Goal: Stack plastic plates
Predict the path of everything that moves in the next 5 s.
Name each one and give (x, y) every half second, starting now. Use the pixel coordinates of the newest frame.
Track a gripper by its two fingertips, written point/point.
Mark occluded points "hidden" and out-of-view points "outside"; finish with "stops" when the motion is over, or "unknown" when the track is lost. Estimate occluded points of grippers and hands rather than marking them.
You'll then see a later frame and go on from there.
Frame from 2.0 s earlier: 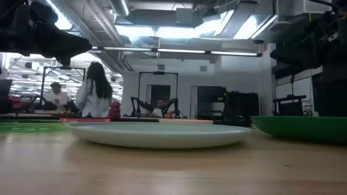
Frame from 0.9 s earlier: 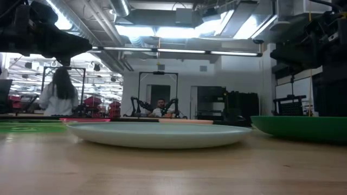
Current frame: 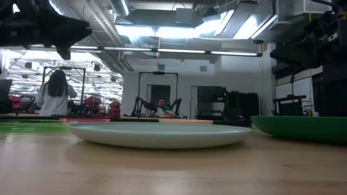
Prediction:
pale blue plate: (159, 135) (159, 135) (159, 135) (159, 135) (159, 135) (159, 135) (159, 135) (159, 135) (159, 135) (159, 135) (147, 135)
dark green plate: (329, 129) (329, 129) (329, 129) (329, 129) (329, 129) (329, 129) (329, 129) (328, 129) (327, 128) (323, 128) (308, 129)
robot's left gripper: (91, 30)/(89, 24) (95, 35)/(94, 31) (109, 39)/(108, 35) (123, 45)/(122, 42) (132, 54)/(132, 50) (135, 56)/(135, 53) (136, 53)/(136, 51) (136, 53)/(136, 50) stops
robot's right gripper: (276, 50)/(274, 52) (269, 50)/(269, 52) (263, 56)/(262, 57) (249, 57)/(249, 58) (244, 69)/(242, 72) (254, 84)/(250, 86) (268, 102)/(264, 101) (272, 110)/(269, 108) (274, 124)/(269, 121) (273, 124)/(271, 123) (270, 121)/(270, 121)

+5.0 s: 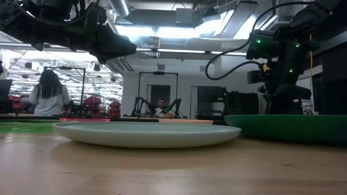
pale blue plate: (147, 135) (147, 135) (146, 135) (146, 135) (146, 135) (149, 135) (158, 135) stops
dark green plate: (308, 129) (286, 116) (256, 93) (217, 72) (186, 89) (165, 103) (166, 111) (167, 118) stops
robot's right gripper: (270, 121)/(270, 121) (257, 93)/(257, 93) (238, 72)/(238, 72) (217, 69)/(217, 69) (192, 87)/(192, 87) (183, 98)/(183, 98) (183, 95)/(183, 99) (202, 96)/(201, 94) (221, 104)/(219, 101) (299, 64)/(288, 69) outside

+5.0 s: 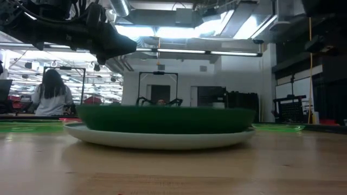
magenta plate: hidden hidden hidden hidden (345, 51) (298, 38) (221, 60) (179, 78) (170, 93) (162, 110) (164, 112)
robot's right gripper: outside outside outside outside outside (269, 64)/(269, 64) (218, 71)/(218, 71) (194, 84)/(194, 84) (194, 100)/(194, 100) (196, 89)/(196, 95) (212, 90)/(212, 87)

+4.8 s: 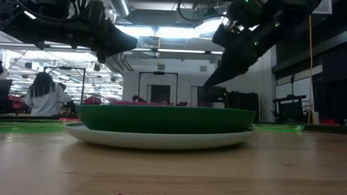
peach plate: hidden hidden hidden hidden hidden hidden (184, 94) (171, 76) (170, 92) (169, 101) hidden
robot's right gripper: (208, 82)/(207, 83) (212, 102)/(211, 97) (207, 114)/(205, 111) (199, 119)/(198, 115) (194, 125)/(193, 121) (194, 123)/(194, 123) (190, 92)/(190, 92) (208, 69)/(208, 69) (211, 86)/(210, 86) (220, 73)/(205, 73) (249, 65)/(241, 64)

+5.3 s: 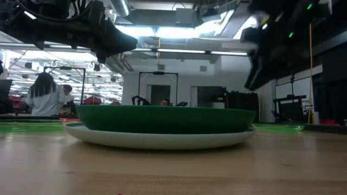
translucent lime green plate: (278, 127) (278, 127) (278, 127) (279, 127) (280, 127) (252, 116) (225, 104) (191, 83) (181, 78) (173, 99) hidden
robot's right gripper: (252, 88)/(249, 86) (260, 111)/(262, 108) (256, 121)/(259, 118) (261, 127)/(263, 123) (263, 126)/(264, 125) (257, 125)/(257, 125) (231, 104)/(231, 104) (217, 67)/(217, 67) (217, 47)/(217, 47) (206, 71)/(205, 71) (234, 65)/(221, 68)

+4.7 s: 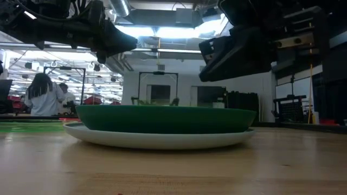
robot's left gripper: (137, 46)/(137, 42) (137, 45)/(137, 41) (139, 50)/(140, 45) (131, 61)/(132, 59) (114, 86)/(115, 86) (99, 106)/(100, 109) (94, 113)/(95, 117) (93, 114)/(95, 118) (97, 116)/(99, 119) (95, 117)/(97, 121) (94, 116)/(96, 120)
robot's right gripper: (209, 72)/(203, 73) (273, 54)/(255, 61) (272, 65)/(262, 67) (277, 72)/(266, 74) (275, 71)/(265, 74) (279, 78)/(269, 82) stops

